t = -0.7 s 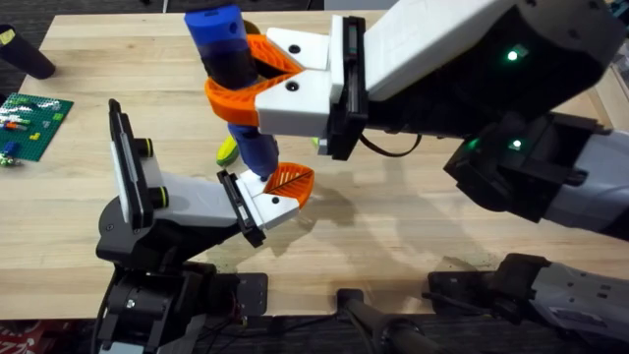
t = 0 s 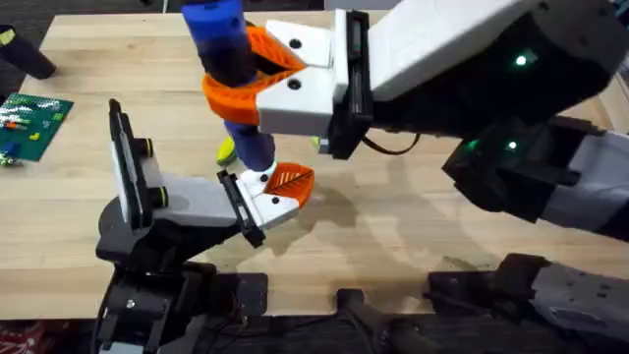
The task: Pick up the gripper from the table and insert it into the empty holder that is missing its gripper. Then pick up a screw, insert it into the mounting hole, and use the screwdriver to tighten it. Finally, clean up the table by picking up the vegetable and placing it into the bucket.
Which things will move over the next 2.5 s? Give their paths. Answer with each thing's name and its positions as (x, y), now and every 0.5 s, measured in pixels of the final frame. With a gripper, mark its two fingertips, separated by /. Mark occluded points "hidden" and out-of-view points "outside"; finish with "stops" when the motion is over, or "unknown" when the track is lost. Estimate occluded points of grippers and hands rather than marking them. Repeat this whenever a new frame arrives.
blue and black electric screwdriver: (232, 79) (230, 89) stops
right gripper: (204, 79)/(219, 34) (203, 93)/(215, 47) (203, 94)/(215, 48) (204, 95)/(216, 48) stops

